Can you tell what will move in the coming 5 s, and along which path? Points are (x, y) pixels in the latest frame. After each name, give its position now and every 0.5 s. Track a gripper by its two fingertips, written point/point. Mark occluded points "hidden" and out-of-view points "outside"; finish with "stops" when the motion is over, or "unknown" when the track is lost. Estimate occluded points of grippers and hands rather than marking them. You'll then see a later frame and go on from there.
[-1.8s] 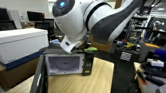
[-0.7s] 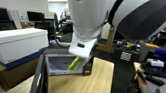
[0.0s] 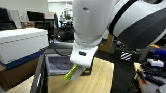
green snack bag: (75, 72) (70, 78) (66, 75) (67, 68) (68, 63) (67, 63) (67, 65) (67, 66) (66, 69) (67, 71) (67, 71)
gripper: (83, 62)/(84, 62) (79, 69)/(79, 68) (64, 71)/(65, 71) (63, 62)/(63, 62) (68, 57)/(68, 57) (70, 60)/(70, 60) (70, 62)/(71, 62) (67, 62)/(73, 63) (66, 62)/(76, 63) (71, 66)/(81, 65) (77, 69)/(87, 65)

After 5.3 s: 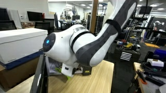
gripper: (81, 69)/(91, 63) (81, 70)/(86, 66) (84, 70)/(84, 70) (85, 73)/(85, 73) (89, 74)/(89, 74) (95, 75)/(95, 75) (96, 78)/(98, 76) (95, 79)/(98, 75) (81, 92)/(92, 83) outside/(85, 92) outside/(77, 91)

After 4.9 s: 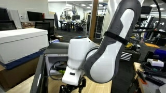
green snack bag: (67, 71) (67, 71) (67, 71) (67, 71) (67, 71) (67, 71) (67, 71) (67, 69) (67, 67) hidden hidden
gripper: outside (63, 90)/(75, 84) (67, 89)/(73, 86) (66, 80)/(66, 80) (65, 79)/(66, 79) (62, 74)/(62, 74) (65, 75)/(66, 75) (67, 74)/(67, 74) (66, 68)/(66, 68) (67, 74)/(67, 74) (69, 76)/(70, 76)

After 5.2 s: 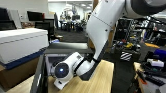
gripper: (70, 77)/(70, 77) (68, 74)/(68, 74) (66, 71)/(67, 71) (70, 66)/(70, 66) (74, 66)/(74, 66) (76, 74)/(76, 74) (74, 76)/(74, 76) (71, 75)/(71, 75) (67, 72)/(67, 72) (67, 70)/(67, 70) (65, 69)/(65, 69)

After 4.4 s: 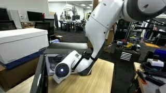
gripper: (67, 70)/(67, 70) (65, 70)/(65, 70) (65, 66)/(65, 66) (70, 69)/(70, 69) (79, 75)/(79, 75) (76, 89)/(76, 89) outside outside outside outside outside

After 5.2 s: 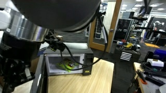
black microwave door with green handle: (40, 78) (40, 78) (40, 78) (46, 78) (61, 73) (64, 66) stops
gripper: (8, 92)/(8, 92) (8, 89)/(9, 89) (17, 86)/(17, 87) (36, 82)/(37, 82) (57, 65)/(57, 65) (69, 61)/(69, 61) (72, 60)/(72, 60) (72, 66)/(74, 68) (75, 64)/(80, 70) (80, 55)/(82, 62) (80, 56)/(80, 63)

